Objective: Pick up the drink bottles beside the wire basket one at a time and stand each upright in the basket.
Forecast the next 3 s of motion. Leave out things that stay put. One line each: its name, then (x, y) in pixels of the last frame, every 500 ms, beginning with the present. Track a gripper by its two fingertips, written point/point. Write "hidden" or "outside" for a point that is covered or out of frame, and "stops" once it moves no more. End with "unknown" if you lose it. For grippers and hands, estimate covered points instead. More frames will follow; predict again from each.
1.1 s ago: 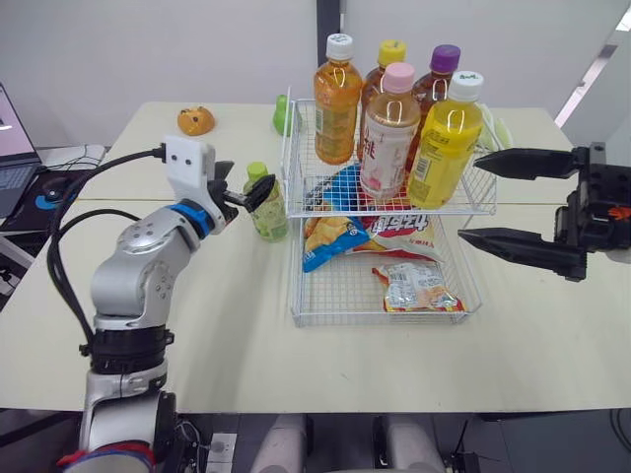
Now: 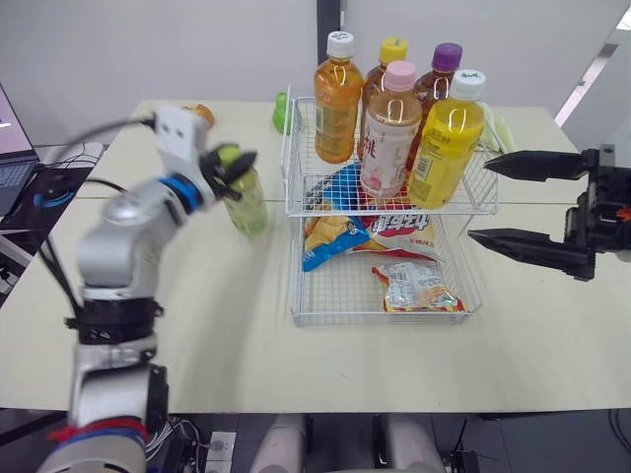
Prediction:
pale green drink bottle with green cap: (243, 191) (279, 156) (316, 120) (330, 122) (333, 129) (335, 129) (341, 129)
left gripper: (256, 153)/(226, 145) (303, 105)/(274, 92) (350, 57)/(323, 40) (372, 66)/(348, 47) (347, 68)/(320, 40) (244, 102)/(204, 67) (170, 182)/(117, 154)
right gripper: (467, 233)/(483, 165) (479, 225)/(498, 160) (491, 218)/(513, 156) (500, 209)/(525, 147) (507, 199)/(535, 136) (523, 190)/(559, 133) (543, 187)/(588, 143)

